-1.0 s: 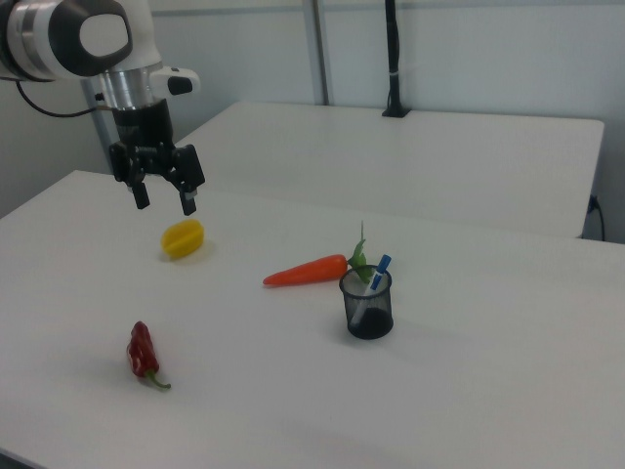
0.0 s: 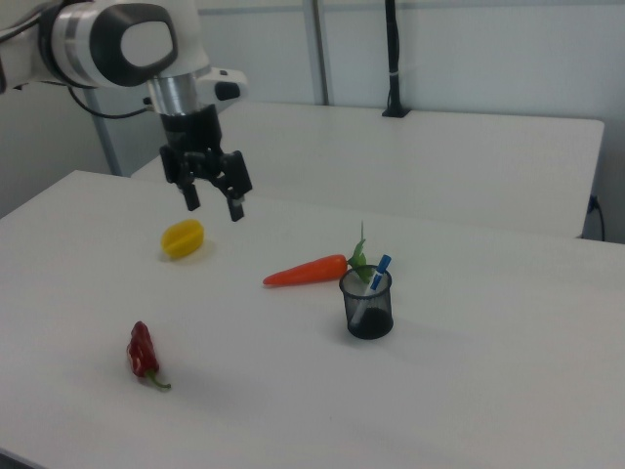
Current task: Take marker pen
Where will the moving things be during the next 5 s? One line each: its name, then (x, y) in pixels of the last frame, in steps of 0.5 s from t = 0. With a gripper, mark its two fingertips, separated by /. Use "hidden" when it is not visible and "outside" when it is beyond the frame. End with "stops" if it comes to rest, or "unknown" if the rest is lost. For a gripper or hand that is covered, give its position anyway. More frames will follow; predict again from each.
blue and white marker pen: (370, 291) (370, 291) (370, 291) (370, 291) (371, 282) (373, 262) (374, 241) (333, 242) (269, 253) (219, 265) (214, 278)
gripper: (235, 218)/(194, 209) (312, 230)/(274, 217) (367, 242)/(333, 225) (395, 264)/(368, 247) (394, 267)/(381, 260) (391, 264)/(385, 260) (394, 225)/(387, 221) (377, 175)/(370, 172) (295, 206)/(288, 203) (231, 240)/(224, 239) (230, 255)/(222, 254)

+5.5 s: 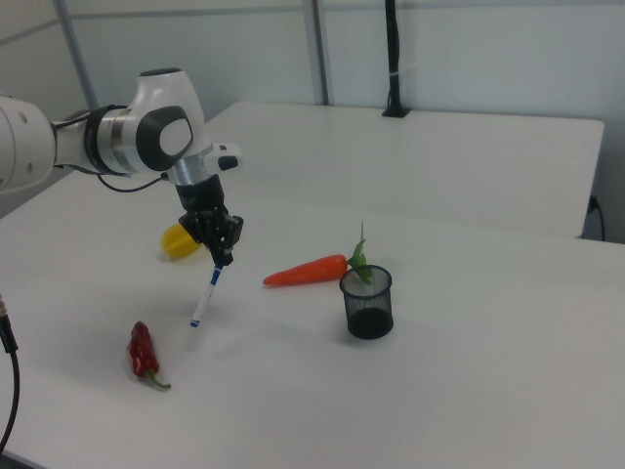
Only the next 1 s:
blue and white marker pen: (208, 291) (216, 304) (223, 315)
gripper: (229, 265)/(220, 263) (238, 262)/(208, 258) (226, 231)/(189, 227)

